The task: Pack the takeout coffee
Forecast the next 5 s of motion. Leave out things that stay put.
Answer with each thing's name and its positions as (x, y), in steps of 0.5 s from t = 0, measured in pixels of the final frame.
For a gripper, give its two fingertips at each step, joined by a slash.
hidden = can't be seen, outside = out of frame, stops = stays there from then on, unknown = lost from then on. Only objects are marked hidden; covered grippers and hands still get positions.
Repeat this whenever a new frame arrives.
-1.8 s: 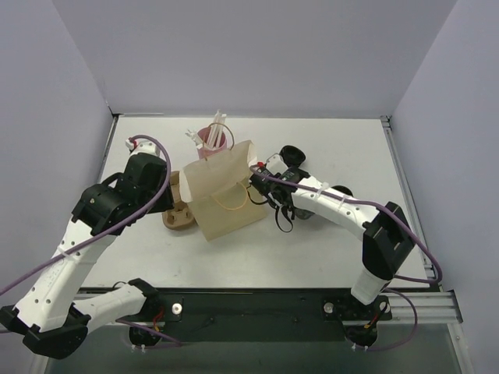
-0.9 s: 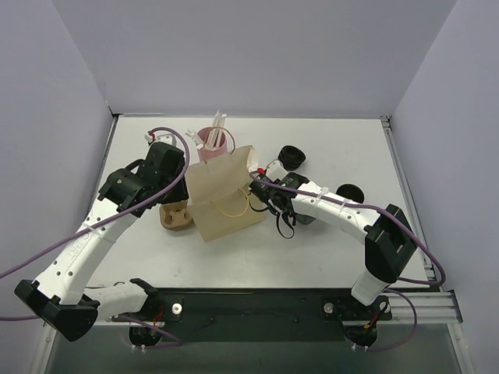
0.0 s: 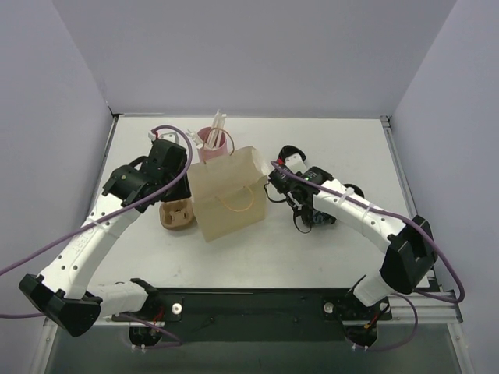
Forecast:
black lidded coffee cup: (319, 217) (318, 217) (318, 215) (316, 211) (315, 205) (315, 204) (312, 197) stops
robot's left gripper: (176, 193)/(187, 191) (175, 180)/(186, 178) (171, 178)/(183, 176) (169, 177)/(181, 176) (168, 177)/(180, 175) (169, 176)/(181, 174) (169, 176)/(180, 174) (167, 176)/(179, 175) (166, 178)/(178, 177) (163, 180)/(175, 178) (161, 181)/(173, 180)
robot's right gripper: (308, 208)/(320, 203) (322, 212)/(338, 211) (325, 210)/(338, 211) (324, 207)/(331, 207) (321, 207)/(329, 207) (323, 206)/(334, 206) (320, 202)/(331, 203) (320, 172)/(335, 172) (317, 189)/(331, 190) (315, 193)/(329, 195) (313, 191)/(329, 192)

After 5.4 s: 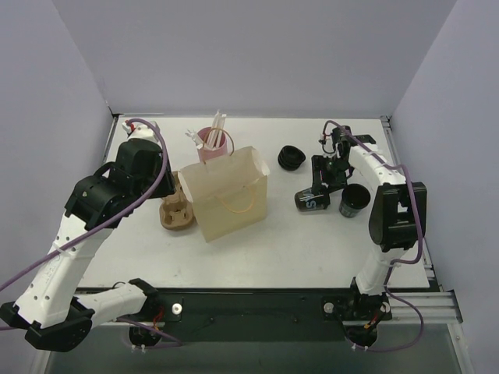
black lidded coffee cup: (312, 199) (311, 198) (310, 199) (310, 201) (318, 211) (320, 215) (320, 215) (320, 214) (320, 214) (320, 214) (319, 207)
robot's left gripper: (161, 182)/(173, 181) (161, 182)/(173, 181) (162, 183)/(174, 182) (155, 182)/(167, 180) (141, 176)/(153, 174) (137, 176)/(150, 173) (137, 174)/(150, 172) (139, 175)/(152, 173) stops
robot's right gripper: (314, 191)/(326, 192) (317, 189)/(324, 189) (318, 188)/(323, 188) (312, 191)/(318, 189) (316, 203)/(321, 200) (313, 209)/(318, 206) (303, 214)/(317, 207) (306, 207)/(329, 203) (308, 210)/(333, 208) stops

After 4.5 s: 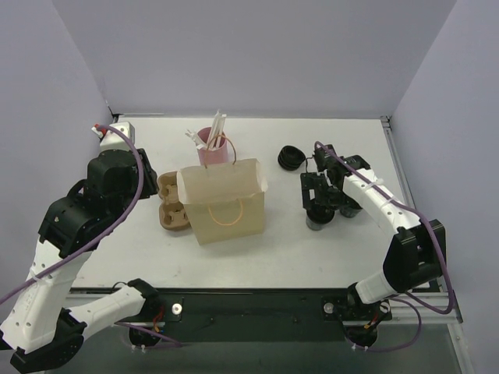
brown paper bag: (223, 200) (223, 200) (223, 200) (223, 200) (223, 200) (224, 201) (230, 201) (235, 202) (234, 207) (234, 217) (234, 214)
black lidded coffee cup: (320, 214) (319, 206) (319, 198) (318, 190) (317, 178) (303, 164) (274, 173) (253, 192) (249, 202) hidden hidden
robot's left gripper: (142, 175)/(154, 173) (142, 175)/(154, 173) (160, 178)/(171, 177) (175, 189)/(184, 187) (165, 185)/(176, 183) (170, 187)/(179, 186) (193, 185)/(193, 185) (198, 185)/(198, 185) (197, 189)/(206, 189) (185, 202)/(198, 202) (187, 217)/(199, 217)
robot's right gripper: (308, 209)/(333, 208) (311, 208)/(330, 208) (312, 208)/(331, 207) (310, 185)/(330, 184) (309, 174)/(330, 172) (302, 161)/(323, 156) (270, 170)/(287, 154) (253, 191)/(265, 170) (250, 219)/(257, 196) (255, 229)/(262, 206) (244, 224)/(252, 202)

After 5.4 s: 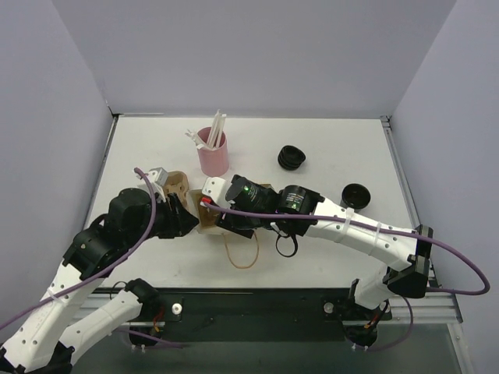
brown paper bag: (232, 209) (233, 207) (238, 206) (240, 203) (240, 200) (240, 199) (239, 198) (237, 197) (235, 196) (233, 195) (232, 194)
robot's left gripper: (186, 221)/(198, 220) (193, 212)/(193, 212) (204, 210)/(204, 210) (205, 213)/(205, 213) stops
robot's right gripper: (239, 221)/(247, 200) (239, 220)/(247, 199) (248, 218)/(249, 197) (249, 214)/(248, 193) (246, 210)/(245, 189) (246, 202)/(247, 182) (243, 204)/(242, 183) (240, 202)/(240, 182) (241, 198)/(243, 179) (238, 198)/(240, 179) (235, 195)/(239, 176)

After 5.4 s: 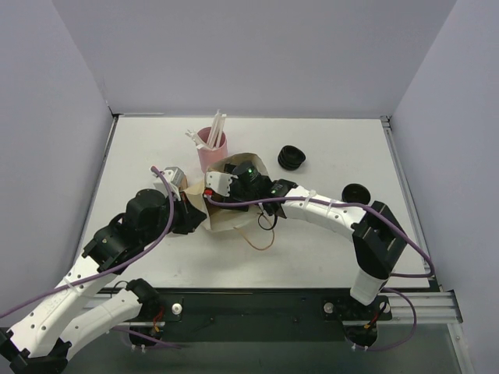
brown paper bag: (231, 193) (229, 192) (228, 188) (227, 187) (227, 186) (228, 185) (230, 183) (233, 178) (238, 167) (250, 167) (257, 179)
robot's left gripper: (205, 215)/(205, 215) (204, 215)/(204, 215) (198, 220)/(206, 220) (178, 213)/(188, 212) (161, 213)/(174, 211) (160, 210)/(175, 209) (161, 210)/(175, 208) (162, 209)/(176, 208) (164, 207)/(178, 206) (166, 195)/(181, 194) (165, 195)/(180, 194)
robot's right gripper: (233, 196)/(237, 177) (231, 195)/(236, 176) (231, 193)/(237, 175) (231, 193)/(237, 174) (231, 192)/(237, 174) (231, 192)/(240, 172) (234, 195)/(245, 171) (237, 191)/(249, 166) (239, 182)/(252, 157) (241, 179)/(258, 156) (251, 198)/(270, 178)

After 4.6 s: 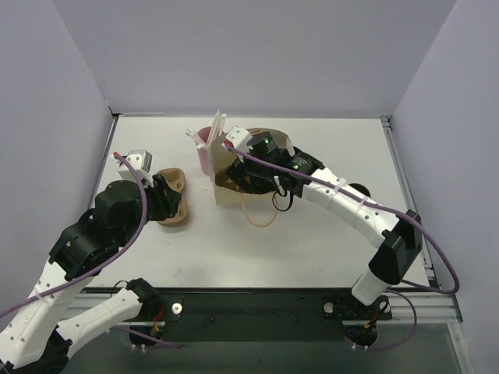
brown paper bag: (252, 168) (258, 181) (264, 191) (266, 195) (268, 194) (269, 187) (270, 181) (272, 181) (276, 180) (281, 181) (283, 181)
black lidded coffee cup: hidden hidden hidden hidden hidden (289, 196) (290, 195) (292, 195) (294, 192) (296, 192) (299, 192)
robot's left gripper: (166, 195)/(180, 194) (165, 195)/(180, 194) (163, 194)/(178, 194) (163, 195)/(177, 194) (162, 194)/(177, 194) (161, 193)/(175, 193) (163, 192)/(178, 193) (192, 174)/(207, 175) (225, 164)/(237, 165) (238, 168)/(244, 169) (242, 168)/(247, 169)
robot's right gripper: (242, 181)/(261, 160) (251, 199)/(271, 179) (251, 203)/(271, 184) (252, 206)/(273, 189) (254, 208)/(276, 193) (257, 201)/(276, 191) (258, 203)/(274, 195) (259, 200)/(276, 193) (263, 197)/(279, 192) (266, 194)/(278, 190) (268, 196)/(282, 191)

